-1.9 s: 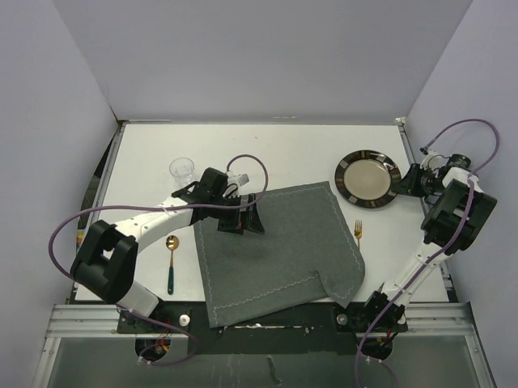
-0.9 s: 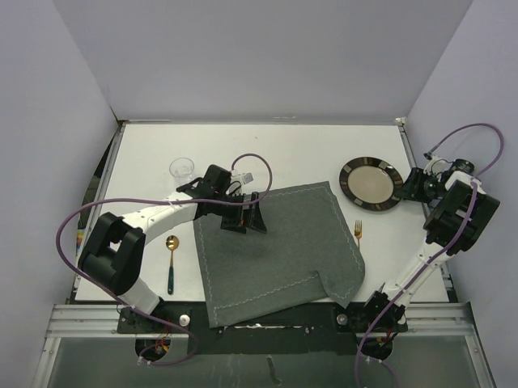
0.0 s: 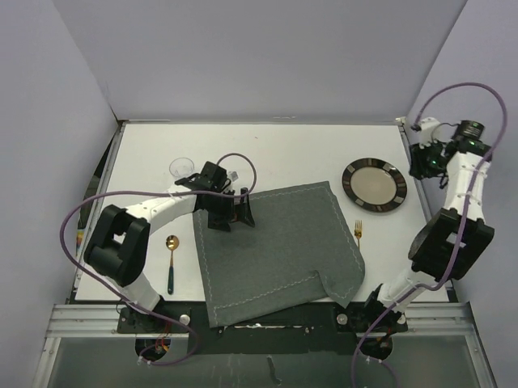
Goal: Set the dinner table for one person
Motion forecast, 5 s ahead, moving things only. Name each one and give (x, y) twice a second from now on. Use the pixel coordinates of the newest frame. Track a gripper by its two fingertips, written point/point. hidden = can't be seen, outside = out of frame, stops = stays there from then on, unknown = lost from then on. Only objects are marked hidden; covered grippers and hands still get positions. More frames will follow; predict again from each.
grey cloth placemat: (276, 250) (276, 250) (276, 248) (274, 240) (267, 223) (261, 208) (263, 207) (266, 207) (267, 204) (268, 198) (269, 199)
robot's left gripper: (230, 230)/(254, 225) (225, 227)/(247, 220) (225, 209)/(245, 200) (225, 191)/(245, 183) (224, 174)/(244, 166) (222, 159)/(241, 151) (224, 160)/(242, 152) (222, 168)/(241, 161) (224, 163)/(242, 156) (229, 151)/(246, 145) (220, 156)/(239, 149)
robot's right gripper: (409, 173)/(415, 170) (336, 185)/(337, 184) (316, 193)/(316, 192) (312, 193)/(313, 192) (309, 196)/(310, 195) (311, 198)/(311, 197) (314, 197)/(315, 196) (318, 188)/(318, 187) (319, 187)/(319, 186) stops

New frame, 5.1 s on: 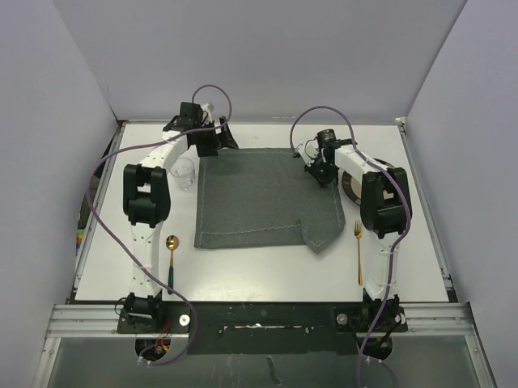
robot's left gripper: (218, 153)/(237, 146) (212, 134)/(234, 130) (194, 221)/(220, 217) (191, 244)/(217, 236) (193, 241)/(217, 233) (195, 236)/(219, 228) (197, 236)/(219, 229) (206, 236)/(214, 233) (206, 239)/(213, 236) stops
robot's right gripper: (322, 186)/(323, 184) (311, 162)/(312, 161) (309, 221)/(312, 212) (303, 219)/(307, 210) (298, 223)/(301, 216) (299, 220)/(300, 218) (300, 221)/(300, 219) (299, 222)/(300, 221) (295, 225)/(297, 219) (299, 227)/(301, 221) (300, 224)/(303, 218)

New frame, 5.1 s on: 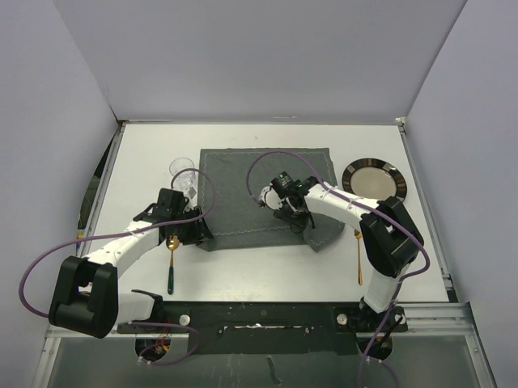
grey cloth placemat: (269, 199) (269, 199) (269, 199) (269, 199) (272, 205) (279, 217) stops
robot's left gripper: (206, 240)/(212, 238) (207, 241)/(214, 238) (209, 240)/(213, 238) (211, 239)/(212, 238) (202, 239)/(223, 234) (201, 239)/(222, 232) (204, 224)/(226, 218) (234, 229)/(256, 228) (264, 235)/(286, 236) (247, 243)/(271, 243) (237, 251)/(262, 250)
robot's right gripper: (300, 224)/(303, 218) (299, 225)/(301, 219) (300, 226)/(302, 223) (300, 223)/(301, 222) (317, 256)/(317, 254) (320, 295)/(315, 274) (294, 217)/(294, 215) (302, 188)/(302, 187) (308, 181)/(309, 180) (309, 182)/(310, 181) (301, 147)/(318, 126)

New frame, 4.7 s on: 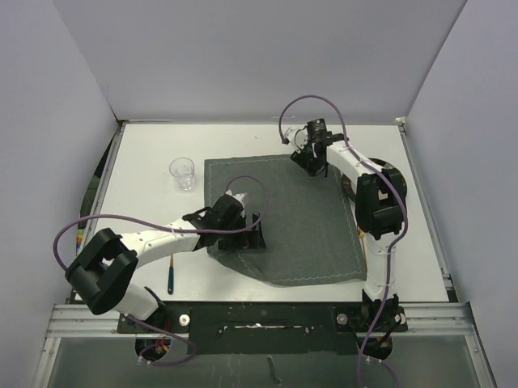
grey cloth placemat: (280, 219) (280, 219) (276, 220) (273, 221) (270, 221) stops
robot's left gripper: (241, 247)/(265, 246) (237, 250)/(262, 249) (219, 251)/(245, 246) (209, 249)/(235, 241) (209, 248)/(236, 240) (228, 242)/(255, 238) (241, 245)/(267, 242) (242, 266)/(243, 266) (219, 302)/(220, 302) (207, 276)/(217, 273) (194, 243)/(218, 232)
robot's right gripper: (308, 171)/(315, 161) (306, 165)/(313, 154) (305, 170)/(306, 169) (303, 179)/(304, 178) (301, 183)/(301, 181) (299, 181)/(299, 180) (298, 179)/(299, 178) stops

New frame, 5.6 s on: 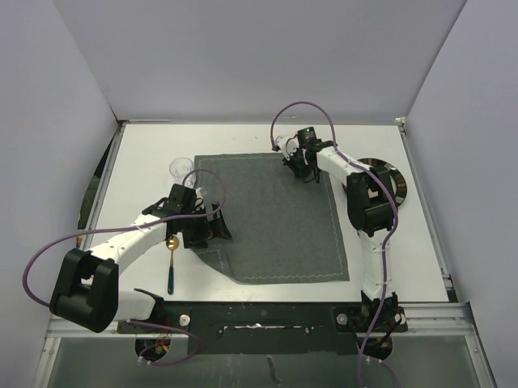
grey cloth placemat: (269, 217) (269, 217) (269, 217) (272, 221) (277, 228) (277, 230) (277, 230) (277, 230) (277, 230) (277, 230) (274, 225)
robot's left gripper: (208, 245)/(231, 237) (209, 243)/(232, 236) (207, 236)/(231, 230) (215, 248)/(238, 243) (216, 298)/(241, 292) (211, 289)/(237, 282) (230, 218)/(249, 218) (218, 207)/(220, 207) (222, 198)/(224, 198) (207, 186)/(209, 186) (212, 183)/(214, 183)
robot's right gripper: (297, 176)/(298, 175) (296, 176)/(297, 175) (297, 176)/(298, 175) (297, 176)/(298, 175) (298, 176)/(298, 175) (298, 174)/(298, 173) (291, 181)/(304, 158) (336, 127)/(338, 126) (324, 154)/(325, 153) (322, 165)/(323, 163) (322, 170)/(323, 169)

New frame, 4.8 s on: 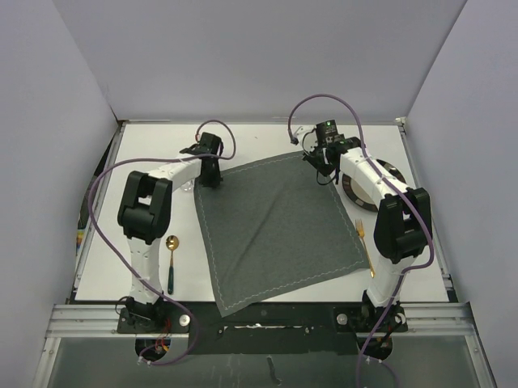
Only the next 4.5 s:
grey cloth placemat: (277, 230) (269, 216) (267, 208) (270, 207) (270, 208) (270, 211) (270, 211) (268, 214) (266, 218) (265, 220)
robot's left gripper: (213, 186)/(214, 185) (204, 170)/(206, 170) (215, 156)/(216, 156) (227, 156)/(228, 156) (220, 159)/(222, 159) (216, 162)/(224, 162) (218, 156)/(227, 156) (216, 163)/(218, 163) (191, 158)/(201, 156) (184, 167)/(209, 164)
robot's right gripper: (322, 170)/(323, 169) (322, 174)/(323, 172) (321, 175)/(322, 174) (312, 167)/(313, 165) (310, 162)/(311, 161) (312, 163)/(313, 162) (320, 161)/(321, 160) (321, 155)/(323, 154) (306, 144)/(307, 143) (294, 151)/(295, 150)

